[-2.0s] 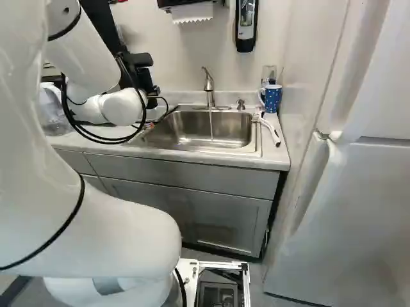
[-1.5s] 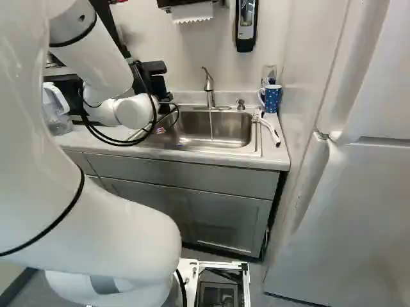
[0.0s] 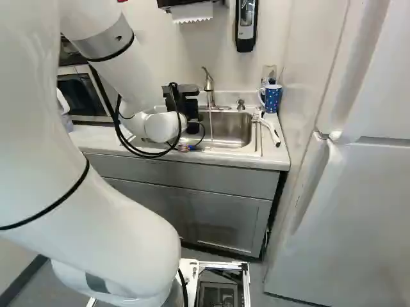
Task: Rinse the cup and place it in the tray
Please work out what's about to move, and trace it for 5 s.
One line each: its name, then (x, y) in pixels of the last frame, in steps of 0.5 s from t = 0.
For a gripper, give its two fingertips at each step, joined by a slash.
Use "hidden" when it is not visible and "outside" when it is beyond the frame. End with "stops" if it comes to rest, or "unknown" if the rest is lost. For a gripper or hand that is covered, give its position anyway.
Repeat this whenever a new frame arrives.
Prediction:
dark cup: (190, 116) (191, 115) (195, 115) (201, 115) (208, 114) (213, 114) stops
black robot gripper: (183, 117)/(199, 117) (184, 116)/(200, 116) (187, 116)/(203, 116) (193, 116)/(209, 116) (200, 116)/(216, 116) (205, 116)/(221, 116) stops

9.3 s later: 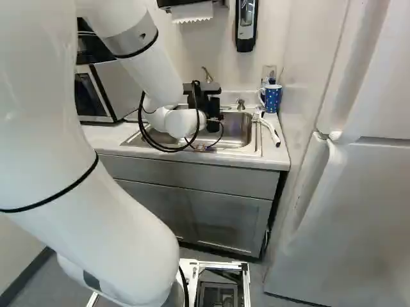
dark cup: (213, 114) (213, 114) (213, 114) (212, 114) (212, 114) (211, 114) (206, 114) (199, 113) (189, 111) (179, 107) (169, 103)
black robot gripper: (205, 116)/(221, 116) (205, 116)/(221, 116) (205, 116)/(221, 116) (205, 116)/(221, 116) (204, 115)/(220, 115) (204, 115)/(220, 115) (199, 114)/(215, 114) (191, 113)/(207, 113) (181, 111)/(197, 111) (171, 107)/(188, 107) (162, 102)/(178, 102)

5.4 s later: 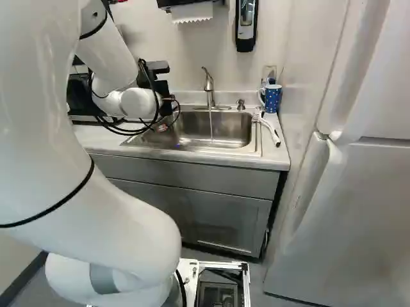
black robot gripper: (154, 97)/(172, 97) (153, 94)/(170, 95) (153, 93)/(170, 97) (154, 91)/(169, 99) (156, 89)/(168, 101) (158, 88)/(166, 102) (160, 88)/(164, 103) (161, 88)/(163, 104) (163, 88)/(161, 105) stops

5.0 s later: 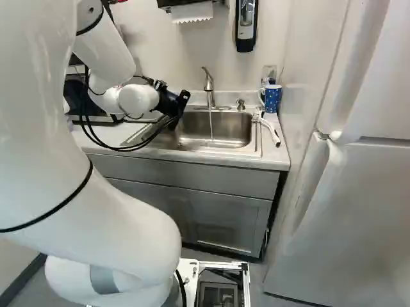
black robot gripper: (165, 89)/(158, 104) (165, 89)/(158, 104) (163, 88)/(160, 105) (161, 88)/(163, 104) (160, 88)/(165, 103) (158, 88)/(166, 102) (156, 89)/(168, 101) (155, 91)/(169, 99) (154, 92)/(170, 97) (153, 93)/(170, 95) (152, 93)/(169, 93)

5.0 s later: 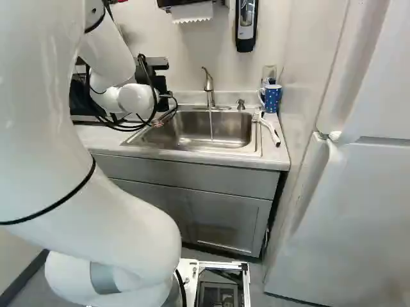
dark cup: (160, 94) (157, 95) (155, 97) (152, 98) (152, 102) stops
black robot gripper: (152, 93)/(169, 93) (149, 94)/(167, 94) (147, 96)/(164, 95) (145, 97)/(162, 96) (145, 100)/(162, 100) (142, 100)/(166, 99) (137, 97)/(169, 96) (135, 90)/(168, 90) (134, 84)/(167, 84) (133, 79)/(166, 79) (133, 77)/(165, 76)

